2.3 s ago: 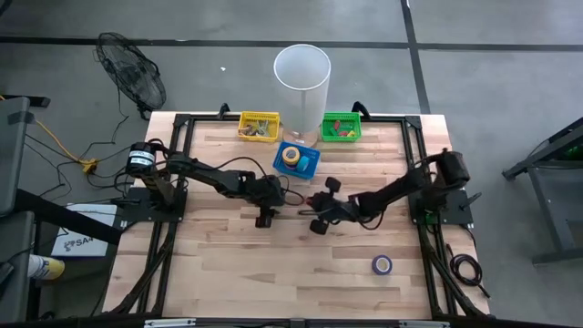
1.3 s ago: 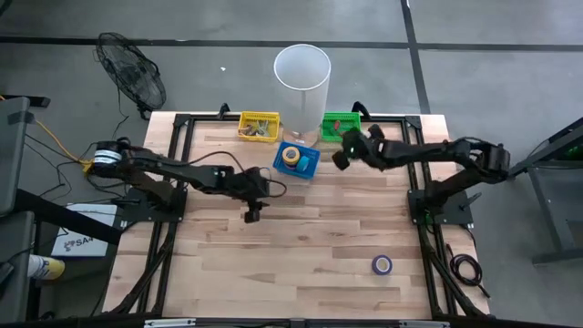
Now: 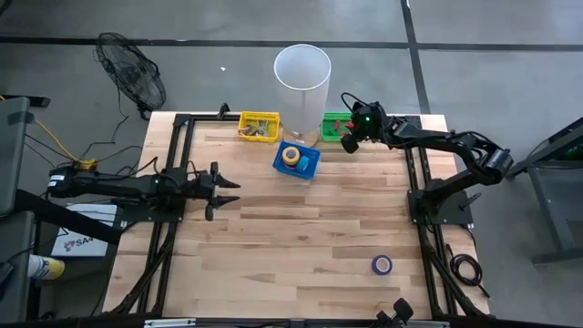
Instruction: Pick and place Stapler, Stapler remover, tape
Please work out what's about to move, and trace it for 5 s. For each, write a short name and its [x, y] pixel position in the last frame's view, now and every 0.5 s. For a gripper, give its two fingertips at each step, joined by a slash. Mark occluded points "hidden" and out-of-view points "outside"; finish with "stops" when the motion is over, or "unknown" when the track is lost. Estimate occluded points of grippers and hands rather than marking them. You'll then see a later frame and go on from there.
blue tape roll: [382, 265] [382, 265] [382, 265] [382, 265] [382, 265] [382, 265] [382, 265] hidden hidden hidden [356, 231]
robot's right gripper: [349, 128]/[351, 126] [349, 132]/[352, 130] [346, 130]/[349, 126] [349, 130]/[352, 126] [353, 160]/[360, 151] [374, 201]/[382, 191] [378, 228]/[386, 216] [377, 255]/[383, 242] [379, 266]/[386, 253] [383, 262]/[387, 254] [373, 246]/[374, 245]

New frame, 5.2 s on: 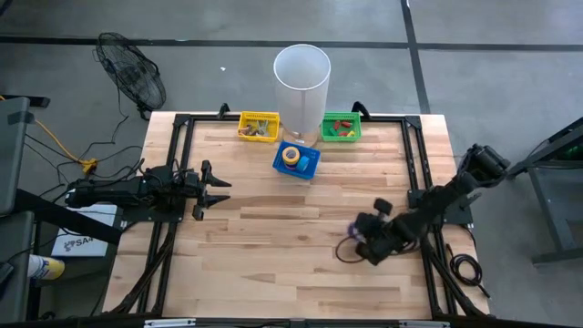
blue tape roll: [356, 231] [338, 206] [319, 181] [310, 167] stops
robot's right gripper: [360, 227]/[361, 225] [324, 183]/[324, 182] [312, 163]/[312, 162] [308, 158]/[309, 157] [306, 158]/[306, 155] [306, 159]/[306, 153] [307, 162]/[309, 150] [310, 163]/[311, 152] [311, 165]/[313, 154] [315, 164]/[317, 153] [318, 162]/[321, 150]

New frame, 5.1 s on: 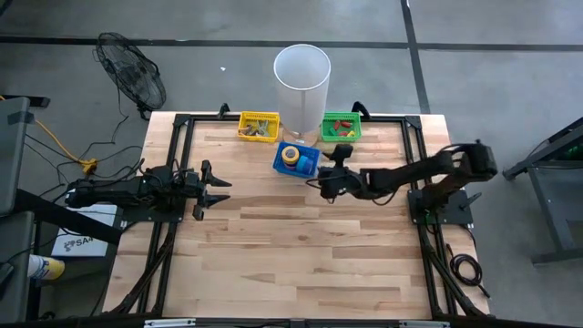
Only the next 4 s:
robot's right gripper: [318, 166]/[322, 153] [329, 183]/[334, 169] [347, 184]/[350, 171] [353, 188]/[355, 175] [359, 193]/[359, 178] [363, 197]/[362, 183] stops

